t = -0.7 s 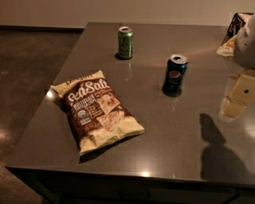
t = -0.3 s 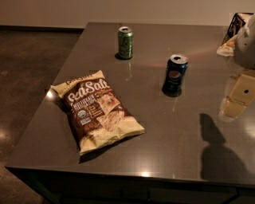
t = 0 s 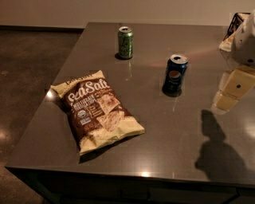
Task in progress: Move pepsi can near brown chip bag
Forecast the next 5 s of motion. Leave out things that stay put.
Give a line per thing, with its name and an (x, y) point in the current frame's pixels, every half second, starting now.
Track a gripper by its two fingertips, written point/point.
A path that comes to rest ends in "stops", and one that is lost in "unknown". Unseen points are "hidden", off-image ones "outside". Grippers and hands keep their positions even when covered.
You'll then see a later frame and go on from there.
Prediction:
blue pepsi can: (175, 75) (175, 75) (175, 75) (175, 75) (175, 75) (175, 74) (169, 73) (159, 76) (149, 84) (145, 86) (143, 87)
robot gripper: (218, 111)/(222, 47) (204, 96)/(223, 43) (188, 86)/(214, 41) (175, 81)/(203, 43) (170, 82)/(196, 47) (170, 78)/(185, 59) (165, 76)/(173, 65) (156, 78)/(164, 67) (146, 86)/(154, 75) (142, 90)/(150, 77) (140, 91)/(148, 78)

